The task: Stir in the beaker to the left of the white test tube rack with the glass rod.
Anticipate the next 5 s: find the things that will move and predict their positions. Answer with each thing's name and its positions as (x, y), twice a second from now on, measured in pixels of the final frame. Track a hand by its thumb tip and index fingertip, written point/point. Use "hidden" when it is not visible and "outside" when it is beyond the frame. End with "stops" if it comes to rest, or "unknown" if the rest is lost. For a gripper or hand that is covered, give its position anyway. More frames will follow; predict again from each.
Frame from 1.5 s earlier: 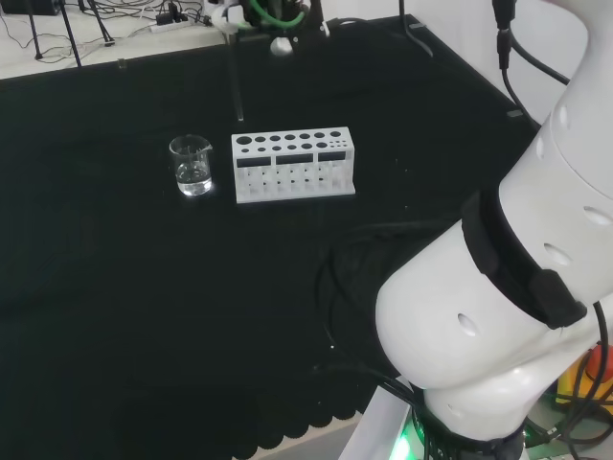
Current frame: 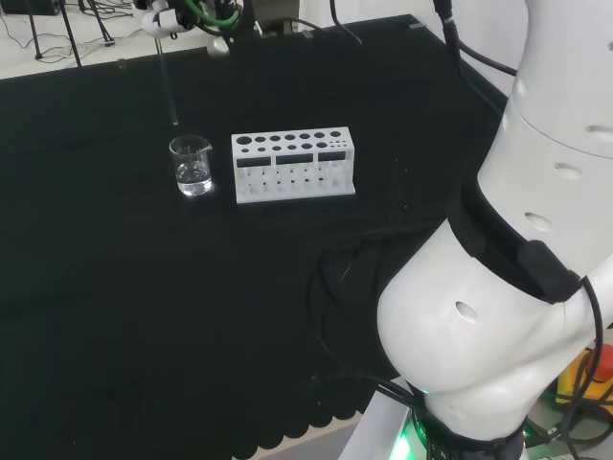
glass stirring rod: (165, 70) (166, 83) (175, 88) (177, 97) (182, 118) (185, 124) (189, 119) (193, 123) (182, 127) (182, 120) (196, 124)
five-fingered robot hand: (159, 22)/(153, 31) (162, 35)/(156, 44) (172, 40)/(167, 50) (174, 48)/(169, 59) (179, 71)/(175, 82) (183, 77)/(179, 89) (186, 72)/(182, 84) (191, 76)/(187, 87) (179, 81)/(175, 92) (178, 73)/(174, 84) (195, 77)/(192, 88)

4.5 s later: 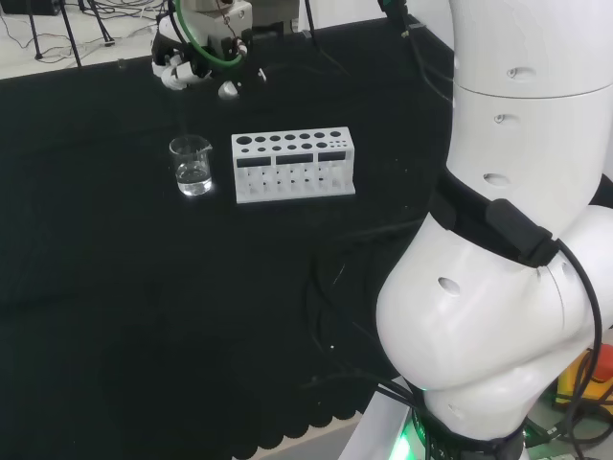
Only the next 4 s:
glass stirring rod: (182, 120) (196, 124) (174, 127) (187, 125) (195, 123) (187, 126) (184, 126) (187, 130) (173, 129)
five-fingered robot hand: (178, 73)/(174, 84) (195, 77)/(192, 88) (170, 80)/(166, 92) (185, 78)/(181, 89) (194, 76)/(190, 88) (184, 79)/(179, 90) (180, 79)/(175, 90) (187, 82)/(182, 95) (170, 82)/(166, 94)

